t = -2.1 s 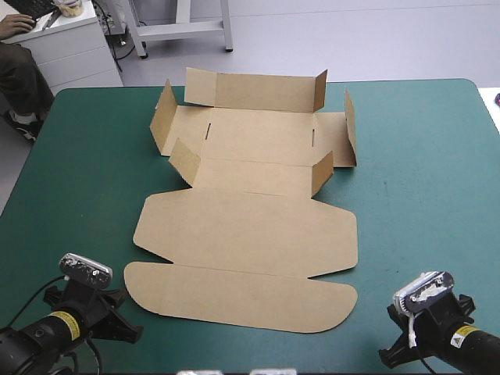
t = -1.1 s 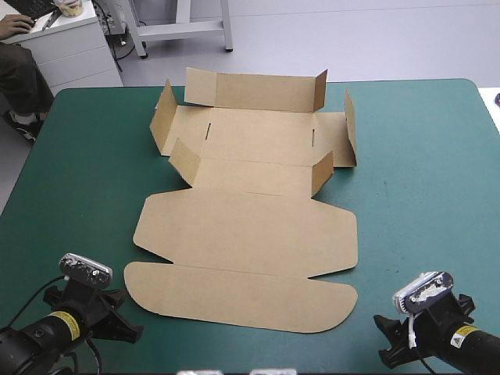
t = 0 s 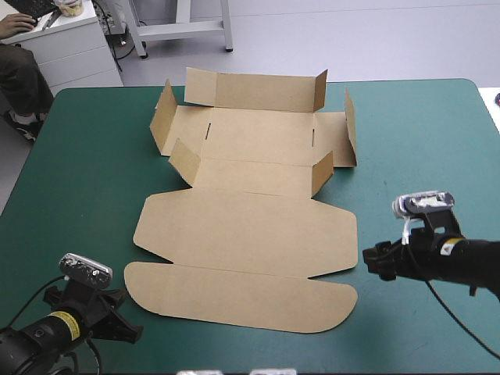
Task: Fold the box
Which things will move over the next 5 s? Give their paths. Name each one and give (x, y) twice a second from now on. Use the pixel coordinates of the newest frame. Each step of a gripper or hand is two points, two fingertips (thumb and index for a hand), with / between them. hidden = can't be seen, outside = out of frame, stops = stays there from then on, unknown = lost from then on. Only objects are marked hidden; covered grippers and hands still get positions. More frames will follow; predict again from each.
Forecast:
brown cardboard box: (252, 205) (252, 205) (252, 205) (253, 205) (260, 208) (263, 203) (261, 205) (257, 236) (261, 248) (265, 254) (269, 259)
left gripper: (125, 291)/(131, 322) (125, 291)/(131, 322) (125, 291)/(131, 322) (126, 290)/(132, 321) (128, 287)/(133, 319) (121, 267)/(128, 307) (106, 234)/(118, 289) (102, 227)/(115, 284) (100, 225)/(114, 282) (97, 223)/(112, 281) (95, 222)/(111, 280)
right gripper: (365, 256)/(378, 245) (344, 190)/(353, 170) (323, 164)/(332, 147) (314, 167)/(326, 159) (316, 158)/(322, 153) (312, 141)/(315, 138) (293, 128)/(295, 125) (263, 149)/(265, 145) (264, 155)/(266, 148) (281, 141)/(285, 122) (299, 134)/(305, 105)

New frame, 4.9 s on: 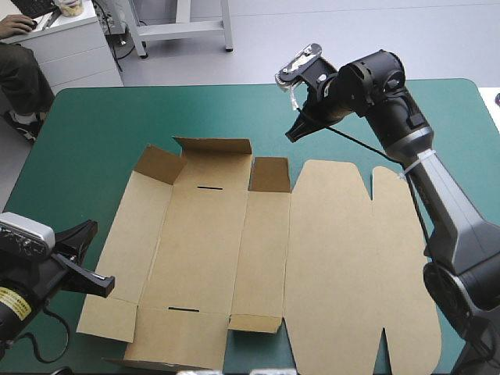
left gripper: (95, 222)/(111, 280) (95, 222)/(111, 280) (95, 223)/(111, 280) (94, 232)/(110, 286) (135, 237)/(152, 270) (159, 204)/(187, 242) (89, 200)/(89, 207) (67, 203)/(57, 218) (98, 226)/(62, 245) (134, 250)/(101, 263) (146, 256)/(117, 264)
right gripper: (295, 129)/(300, 100) (318, 159)/(332, 128) (378, 245)/(399, 210) (427, 324)/(444, 272) (431, 336)/(446, 283) (429, 337)/(442, 284) stops
human hand: (25, 17)/(34, 22) (25, 17)/(34, 22) (24, 16)/(34, 21) (25, 17)/(35, 21) (21, 12)/(26, 5) (20, 10)/(26, 2) (19, 8)/(26, 2) (14, 8)/(22, 1) (13, 8)/(20, 1) (8, 7)/(13, 1) (10, 8)/(15, 3)

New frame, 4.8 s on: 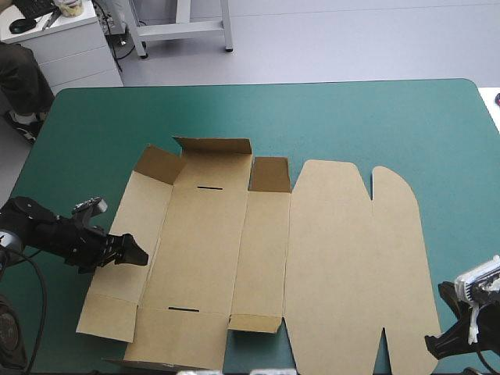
brown cardboard box: (269, 259) (271, 256) (274, 253) (272, 248) (266, 240) (255, 246) (255, 257) stops
left gripper: (147, 260)/(114, 270) (145, 246)/(123, 253) (144, 232)/(131, 237) (160, 201)/(156, 205) (197, 149)/(199, 155) (204, 158)/(206, 165) (209, 174)/(211, 182) (212, 174)/(213, 182) (215, 174)/(216, 182) stops
right gripper: (427, 341)/(440, 285) (427, 341)/(440, 285) (427, 341)/(440, 285) (427, 341)/(440, 285) (427, 341)/(440, 285) (421, 349)/(427, 292) (418, 350)/(422, 295) (408, 320)/(414, 273) (398, 288)/(406, 248) (386, 242)/(395, 211) (372, 171)/(381, 144)
human hand: (8, 7)/(13, 1) (13, 11)/(20, 9) (19, 16)/(27, 17) (22, 18)/(31, 21) (23, 17)/(33, 21) (21, 9)/(27, 4) stops

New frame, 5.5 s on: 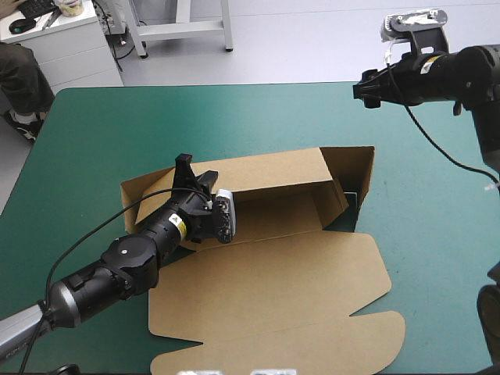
brown cardboard box: (258, 255) (258, 255) (258, 255) (257, 256) (255, 259) (252, 263) (248, 262) (228, 263) (218, 260) stops
left gripper: (216, 173)/(218, 181) (216, 173)/(218, 181) (216, 172)/(217, 180) (215, 171)/(217, 179) (212, 169)/(214, 177) (209, 167)/(211, 175) (206, 164)/(208, 172) (205, 163)/(208, 170) (203, 160)/(206, 167) (199, 156)/(202, 164) (199, 156)/(201, 164)
right gripper: (358, 95)/(366, 73) (353, 114)/(360, 97) (349, 132)/(354, 120) (346, 147)/(350, 140) (348, 155)/(352, 148) (350, 163)/(354, 157) (351, 162)/(353, 156) (349, 189)/(351, 184) (353, 231)/(354, 226) (349, 268)/(349, 263) (352, 265)/(352, 259)

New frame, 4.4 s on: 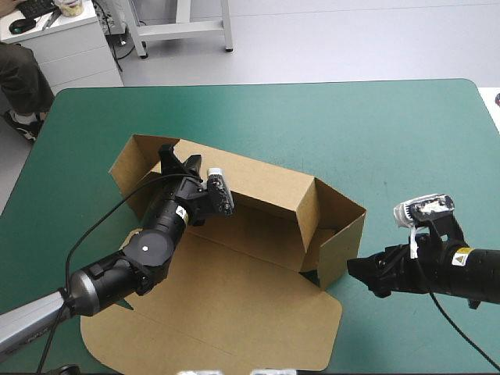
brown cardboard box: (221, 258) (221, 258) (221, 257) (219, 254) (217, 254) (217, 253) (216, 251) (215, 250) stops
left gripper: (199, 156)/(202, 164) (199, 156)/(201, 164) (197, 155)/(200, 162) (176, 154)/(179, 162) (166, 155)/(169, 163) (171, 153)/(175, 161) (179, 149)/(182, 157) (184, 147)/(187, 155) stops
right gripper: (348, 268)/(348, 262) (351, 268)/(351, 262) (365, 237)/(365, 231) (365, 184)/(365, 178) (353, 112)/(353, 105) (338, 104)/(339, 98) (323, 130)/(324, 125) (313, 155)/(315, 150) (313, 182)/(314, 177) (304, 201)/(304, 196) (288, 205)/(288, 200)

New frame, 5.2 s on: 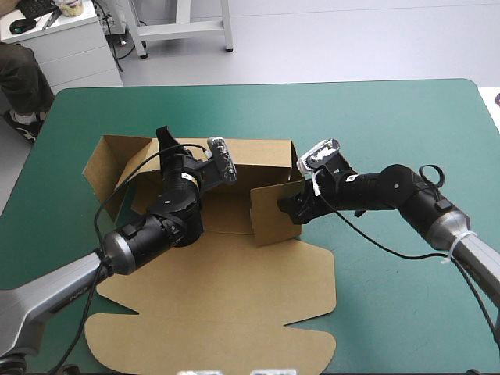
brown cardboard box: (211, 252) (211, 252) (211, 253) (211, 253) (212, 253) (215, 253) (246, 251) (256, 249) (267, 247) (273, 246) (272, 246)
left gripper: (187, 150)/(190, 158) (187, 153)/(191, 161) (187, 160)/(190, 167) (187, 163)/(190, 170) (187, 163)/(190, 170) (188, 164)/(191, 171) (203, 162)/(207, 171) (212, 150)/(227, 177) (222, 137)/(247, 183) (206, 128)/(238, 177) (160, 125)/(192, 156)
right gripper: (278, 205)/(278, 201) (271, 205)/(271, 200) (269, 204)/(269, 199) (269, 200)/(269, 195) (277, 190)/(278, 185) (279, 189)/(280, 184) (300, 175)/(305, 171) (306, 173)/(311, 169) (312, 170)/(317, 167) (316, 169)/(321, 166) (316, 169)/(321, 166)
human hand: (13, 7)/(20, 1) (14, 7)/(20, 1) (20, 11)/(28, 4) (22, 16)/(31, 18) (21, 10)/(29, 4) (20, 9)/(28, 3) (21, 9)/(30, 3) (22, 12)/(31, 9) (23, 14)/(33, 16) (24, 16)/(34, 20) (24, 16)/(34, 20)

